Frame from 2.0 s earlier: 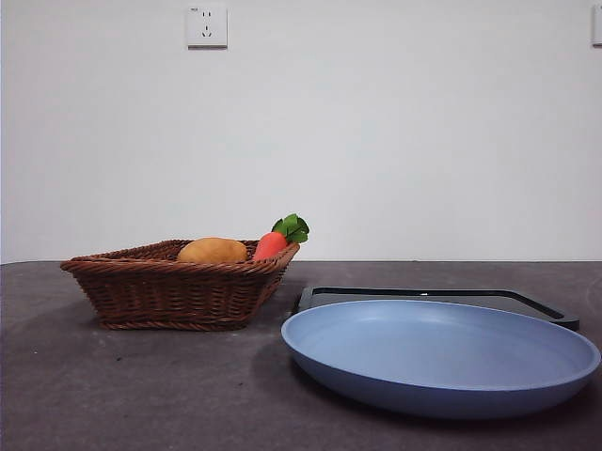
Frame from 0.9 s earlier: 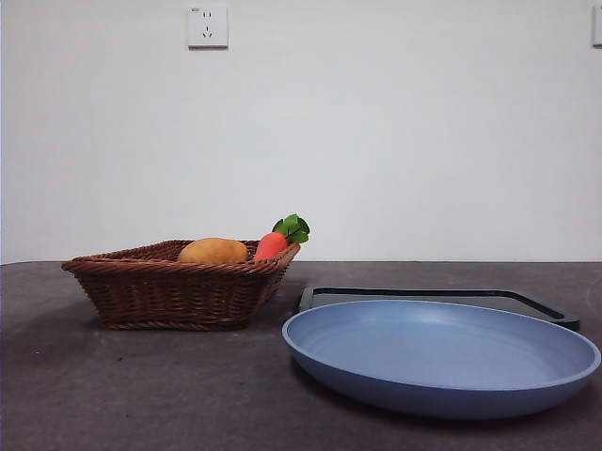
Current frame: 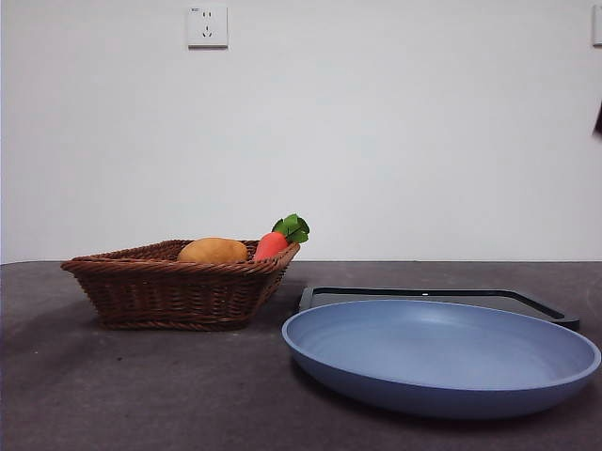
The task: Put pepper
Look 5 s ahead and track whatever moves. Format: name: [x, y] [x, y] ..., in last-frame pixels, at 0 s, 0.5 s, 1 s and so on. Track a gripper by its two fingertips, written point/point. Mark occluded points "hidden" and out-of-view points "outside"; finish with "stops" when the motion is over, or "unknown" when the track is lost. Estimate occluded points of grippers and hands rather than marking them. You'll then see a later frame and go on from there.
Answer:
blue plate: [441, 357] [441, 357] [445, 353] [475, 244] [506, 150] [516, 121] [515, 121] [431, 191] [389, 205] [394, 214] [403, 215]
green pepper: hidden hidden hidden hidden hidden hidden [202, 257] [265, 105] [337, 145] [345, 186] [369, 199]
left gripper: outside outside outside [73, 116]/[130, 74] [126, 196]/[184, 176] [135, 278]/[209, 274] [168, 270]/[200, 268] [253, 131]/[278, 115] [314, 167]/[347, 158] [315, 202]/[357, 200] [314, 92]/[358, 73]
right gripper: outside [518, 315]/[571, 330] [534, 347]/[549, 345] [566, 222]/[581, 226] outside outside outside [515, 199]/[529, 204] [490, 203]/[505, 209] [498, 206]/[514, 214] [503, 208]/[518, 215]

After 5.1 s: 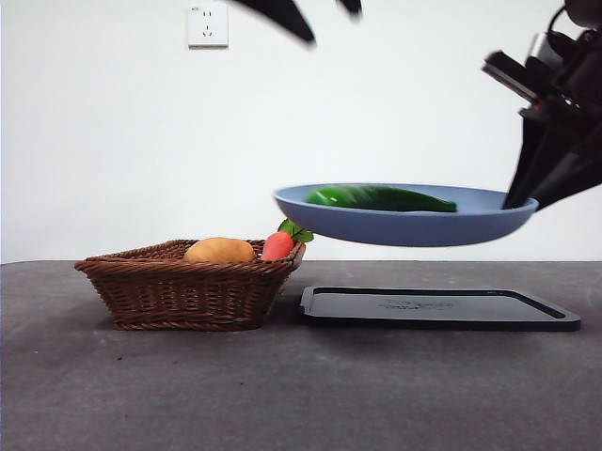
blue plate: [406, 214] [434, 272] [426, 291] stops
green pepper: [378, 199] [415, 263] [410, 281] stops
right gripper: [504, 209]/[519, 215] [515, 269]/[525, 278] [500, 286]/[522, 296] [517, 155]/[549, 173] outside outside outside outside outside outside outside

